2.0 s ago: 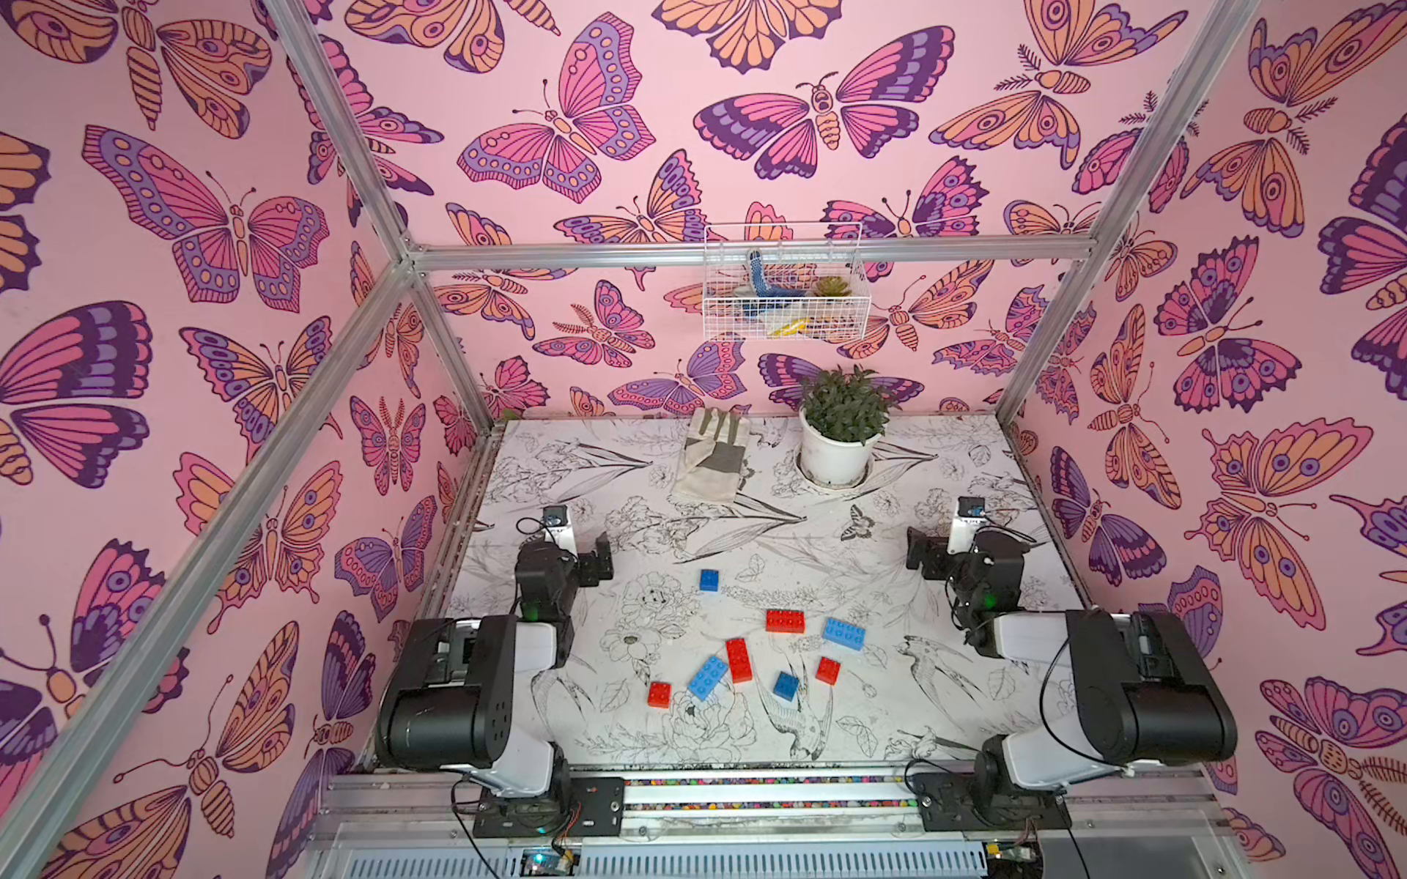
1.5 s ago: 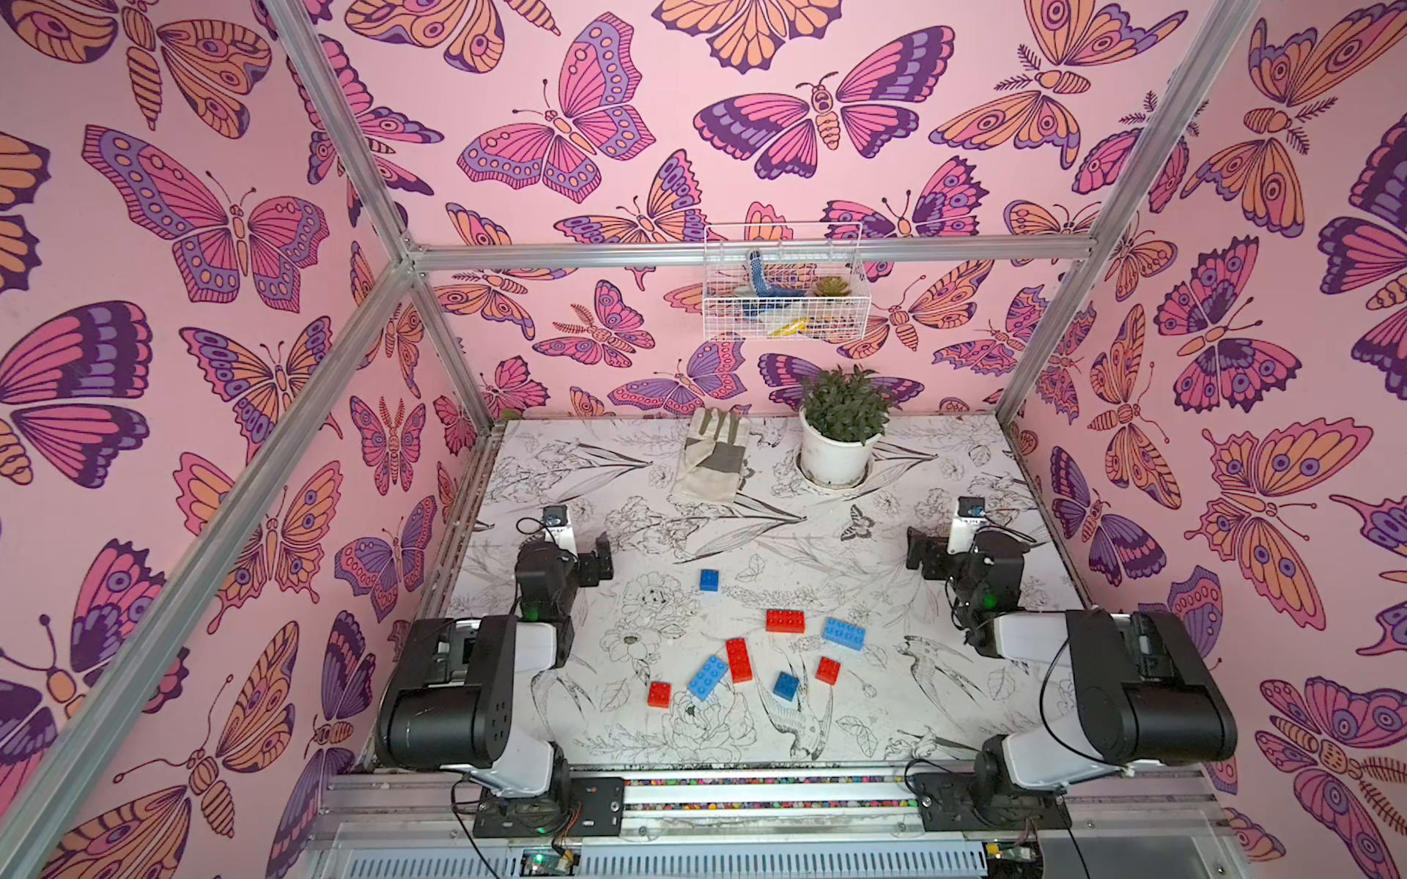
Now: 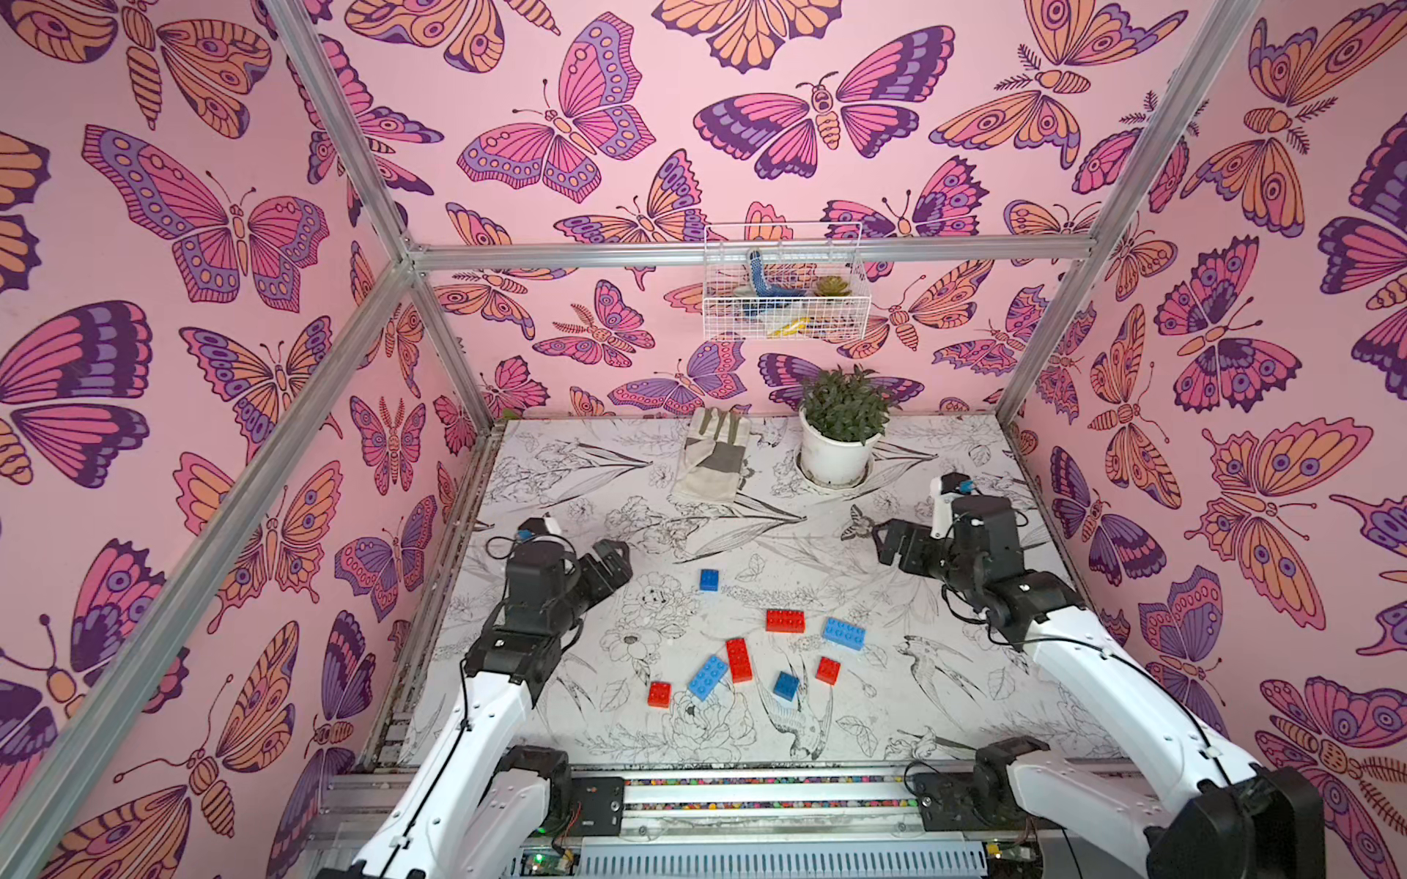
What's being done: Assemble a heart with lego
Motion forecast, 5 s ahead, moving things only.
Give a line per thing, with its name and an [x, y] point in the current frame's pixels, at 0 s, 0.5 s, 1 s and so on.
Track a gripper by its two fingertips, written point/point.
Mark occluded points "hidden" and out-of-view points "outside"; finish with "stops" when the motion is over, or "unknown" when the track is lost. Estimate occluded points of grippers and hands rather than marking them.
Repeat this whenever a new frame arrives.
small red lego brick: [660, 692] [660, 692] hidden hidden hidden hidden hidden [754, 576] stops
robot's left gripper: [581, 575]/[623, 545] [664, 653]/[706, 642] [638, 700]/[682, 688] [643, 698]/[677, 693] [664, 671]/[684, 672] [739, 583]/[756, 589] [740, 569]/[768, 578] [695, 577]/[735, 583] [684, 593]/[725, 594] stops
robot's right gripper: [876, 530]/[925, 541] [825, 605]/[876, 599] [819, 623]/[871, 614] [818, 624]/[870, 616] [822, 621]/[875, 612] [831, 610]/[885, 606] [825, 620]/[875, 614] [789, 634]/[826, 613] [778, 636]/[811, 612] [775, 624]/[797, 604] [780, 623]/[792, 612]

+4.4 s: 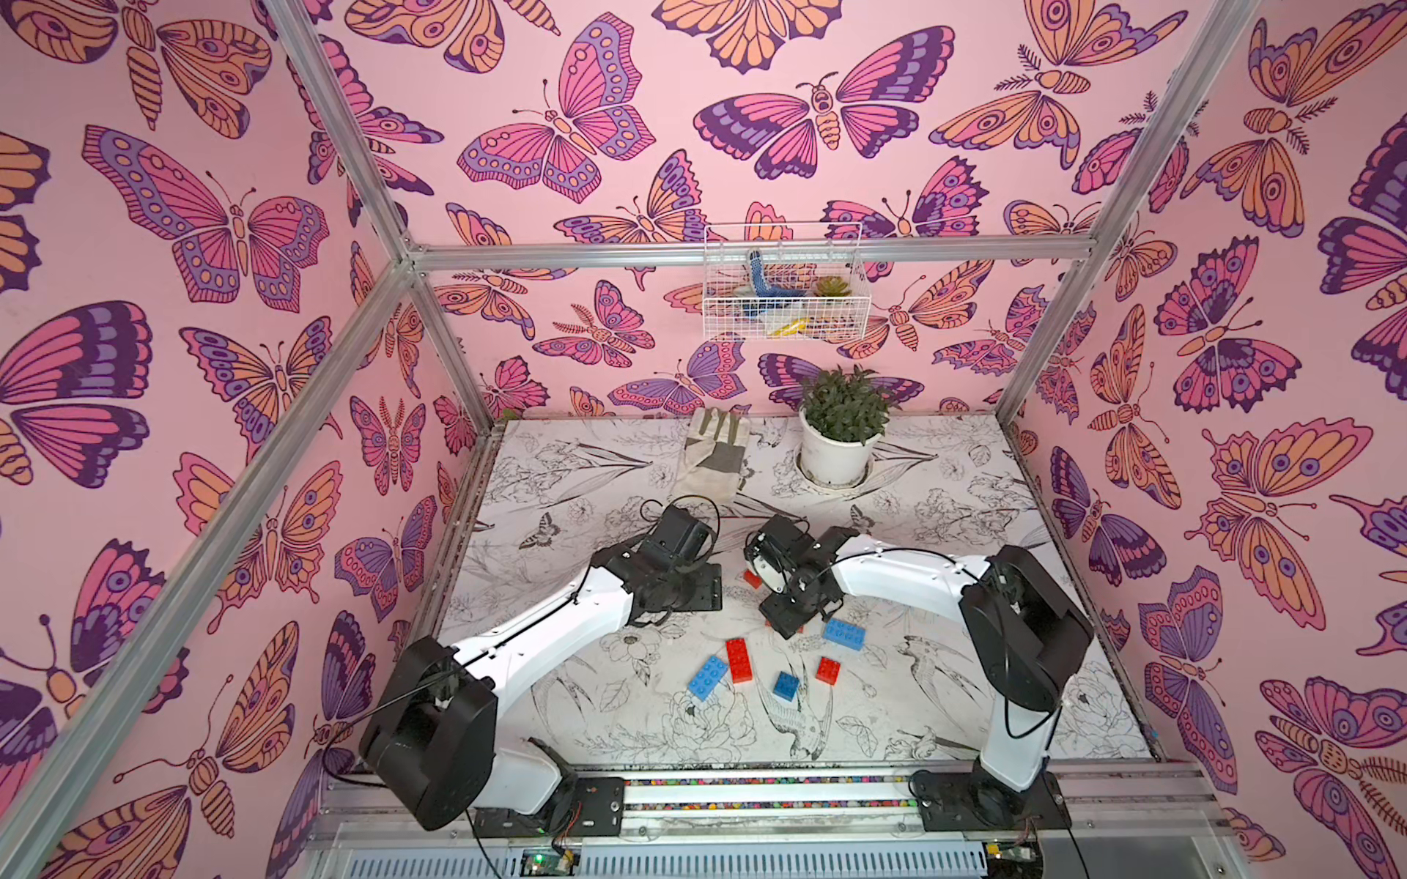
robot's left gripper: [678, 592]/[719, 590] [675, 595]/[715, 591] [662, 589]/[701, 581] [650, 585]/[697, 575] [642, 586]/[693, 574] [639, 586]/[691, 573] [635, 588]/[687, 575] [630, 593]/[681, 578] [636, 594]/[687, 578] [640, 591]/[690, 576] [637, 617]/[686, 601]
robot's right gripper: [774, 627]/[799, 605] [778, 624]/[792, 611] [759, 584]/[772, 573] [748, 583]/[760, 572] [750, 578]/[762, 567] [749, 578]/[760, 567] [748, 576]/[759, 565] [748, 579]/[759, 568] [747, 578]/[760, 565] [756, 586]/[785, 569] [732, 665]/[765, 649]

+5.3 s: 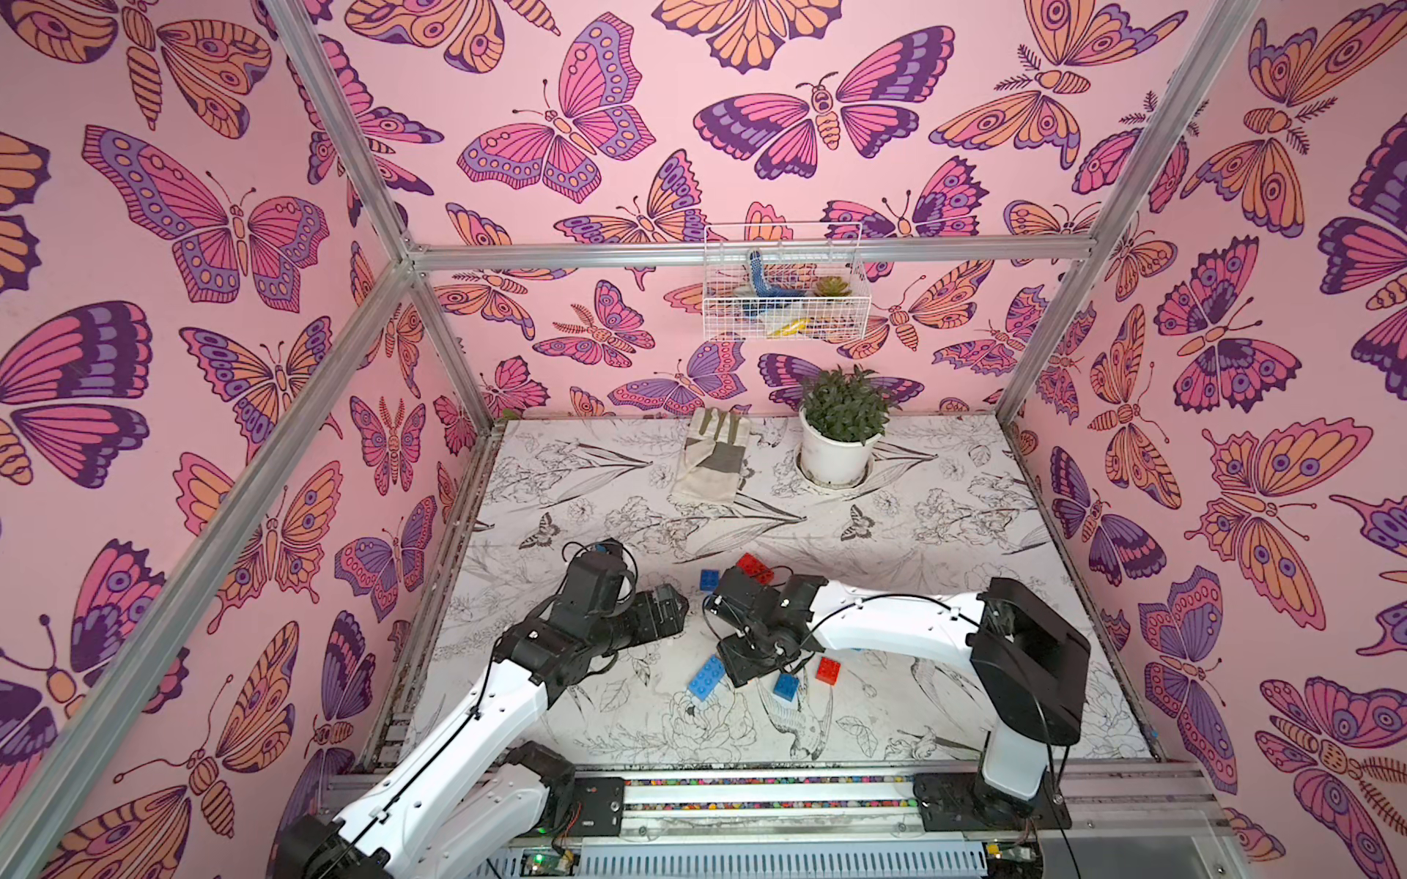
robot's left gripper: [636, 619]/[685, 603] [634, 619]/[683, 603] [631, 617]/[681, 601] [637, 604]/[687, 588] [651, 581]/[699, 565] [656, 574]/[702, 555] [655, 563]/[698, 538] [659, 552]/[701, 526] [662, 542]/[704, 516] [659, 536]/[701, 512] [656, 569]/[700, 553]
robot's right gripper: [728, 673]/[760, 658] [731, 674]/[762, 659] [738, 665]/[753, 656] [748, 617]/[762, 606] [741, 569]/[753, 557] [744, 564]/[755, 551] [746, 571]/[756, 559] [750, 575]/[760, 563] [750, 577]/[760, 565] [750, 579]/[769, 561] [807, 626]/[837, 615]

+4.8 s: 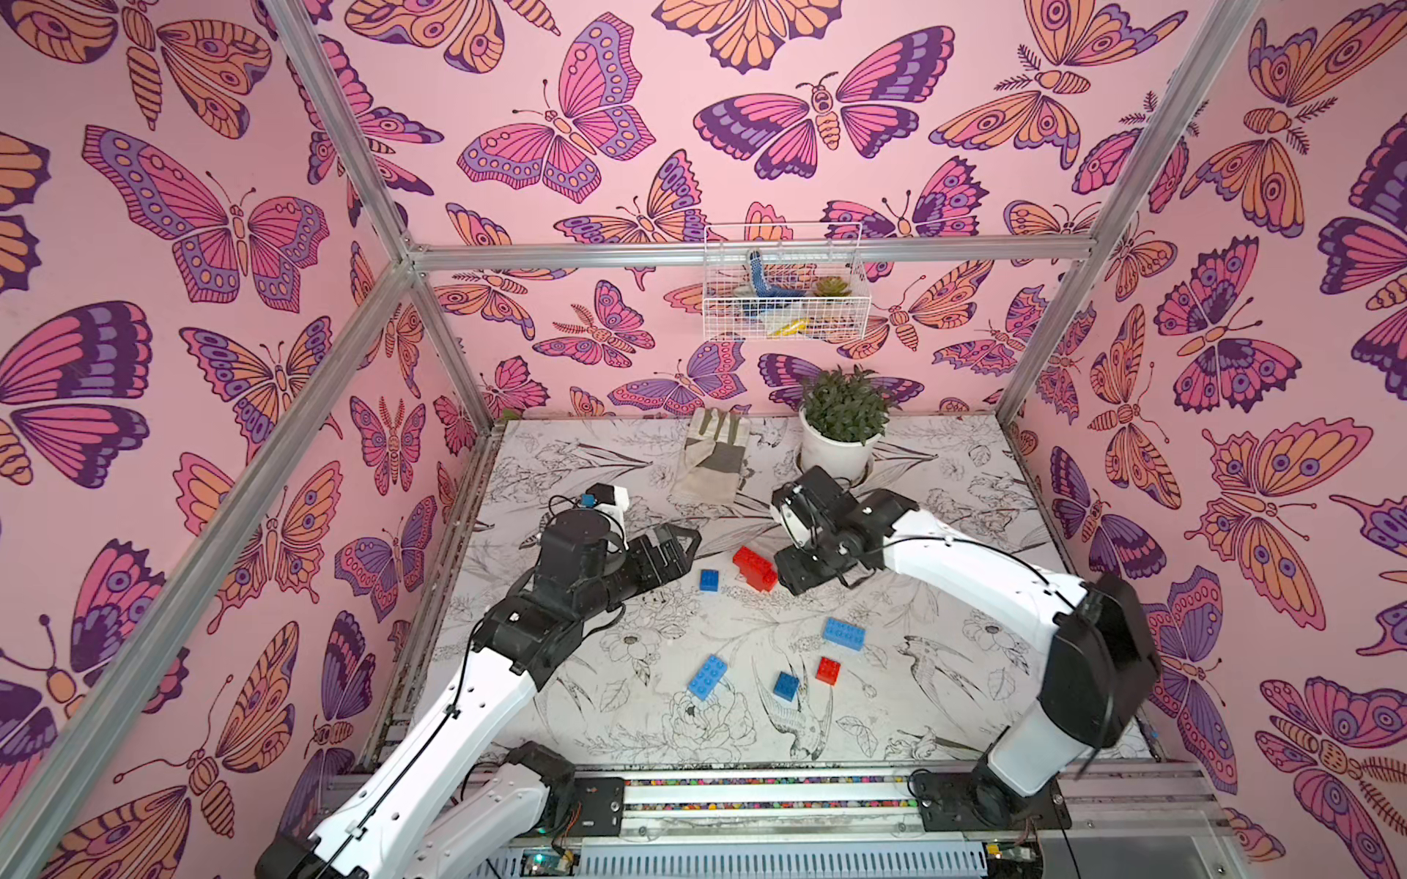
robot's left gripper: [654, 555]/[698, 535] [660, 582]/[704, 568] [661, 585]/[705, 570] [662, 587]/[706, 572] [667, 583]/[708, 569] [702, 551]/[730, 541] [718, 548]/[738, 539] [729, 553]/[746, 544] [734, 553]/[749, 545] stops
robot's right gripper: [779, 582]/[807, 569] [824, 682]/[855, 669] [824, 687]/[849, 674] [823, 671]/[837, 663] [805, 625]/[819, 614] [788, 591]/[798, 578] [777, 589]/[785, 575] stops

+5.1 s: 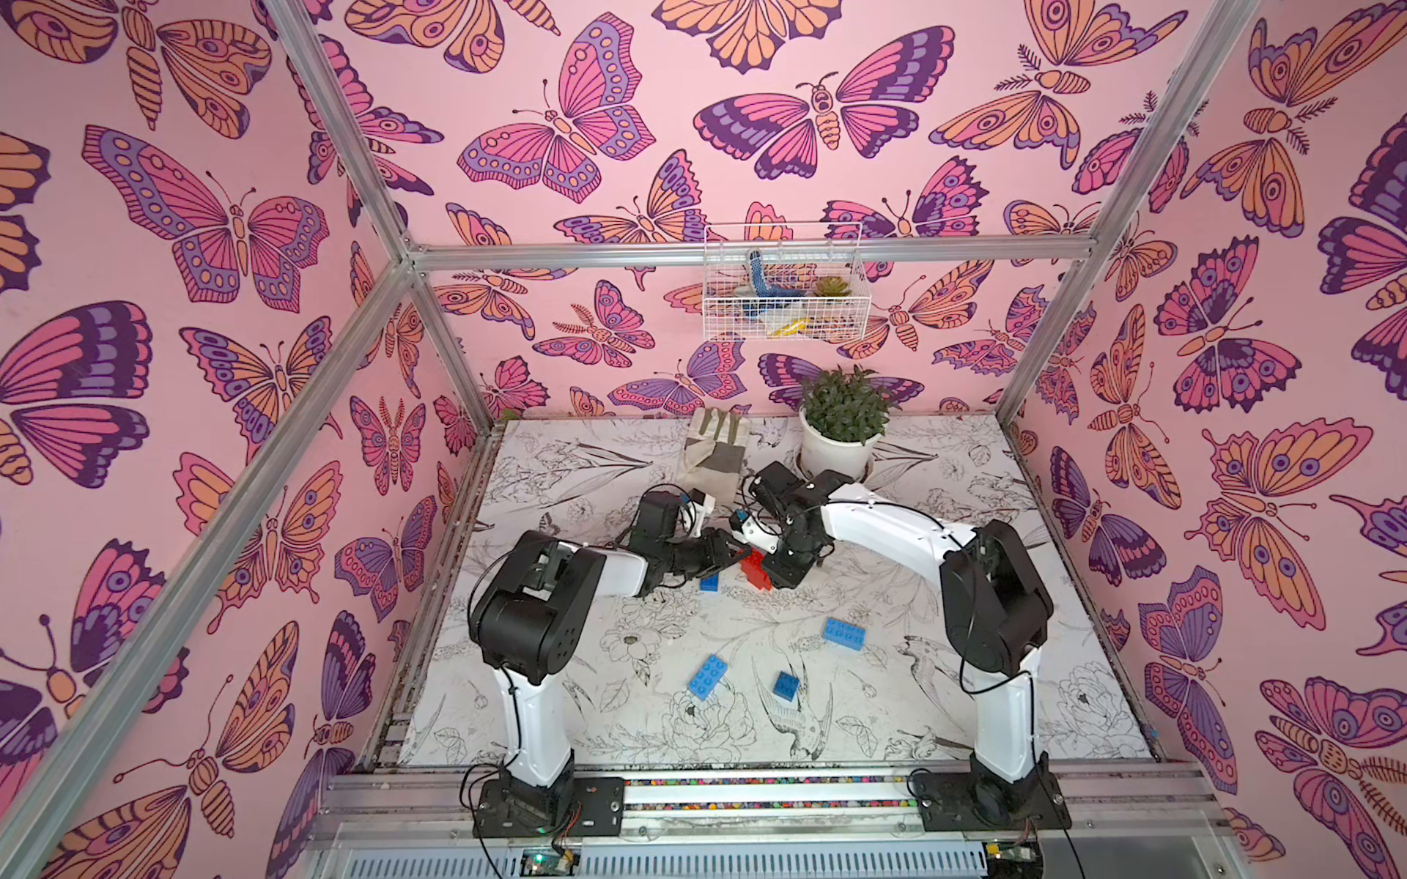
robot's left gripper: [741, 559]/[753, 553] [742, 557]/[753, 550] [737, 558]/[747, 548] [736, 558]/[746, 548] [737, 560]/[747, 550] [737, 561]/[747, 551] [737, 561]/[747, 552] [736, 563]/[747, 554] [732, 561]/[747, 549] [721, 551]/[742, 537] [700, 570]/[738, 556]
robot's right gripper: [775, 586]/[784, 574] [774, 583]/[784, 571] [769, 581]/[779, 568] [769, 580]/[779, 567] [768, 579]/[781, 560] [775, 561]/[792, 542] [770, 563]/[788, 544] [770, 564]/[787, 545] [768, 565]/[788, 545] [800, 556]/[830, 539] [847, 646]/[884, 630]

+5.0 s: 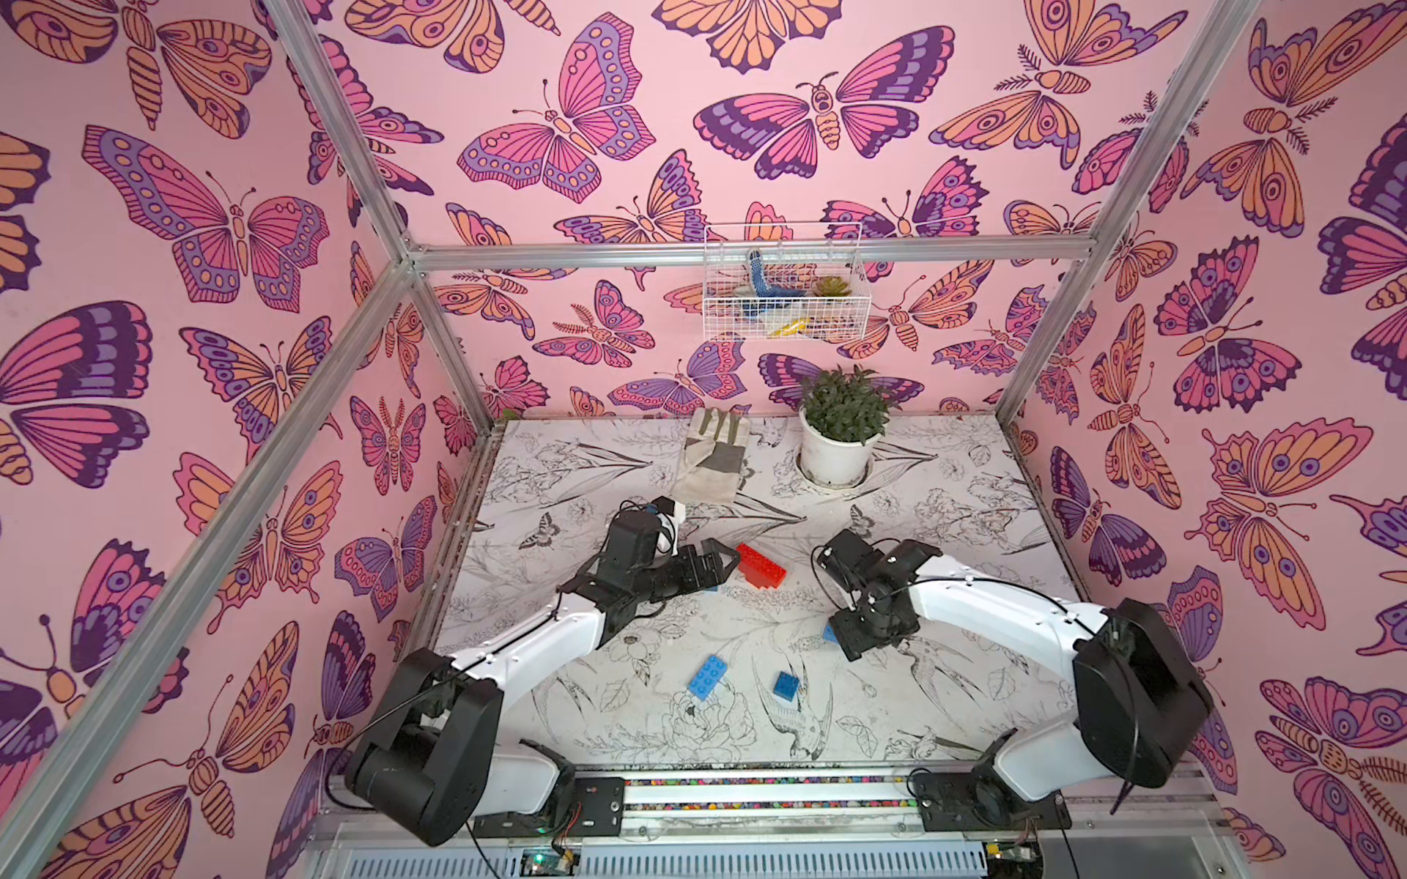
long blue lego brick: [844, 633] hidden [844, 633] hidden hidden [749, 558] stops
robot's left gripper: [699, 570]/[738, 557] [688, 588]/[732, 577] [686, 587]/[731, 576] [679, 580]/[724, 569] [661, 573]/[707, 561] stops
robot's right gripper: [847, 649]/[885, 632] [834, 650]/[871, 634] [835, 636]/[855, 627] [819, 603]/[833, 594] [762, 569]/[773, 557] [740, 562]/[750, 549] stops

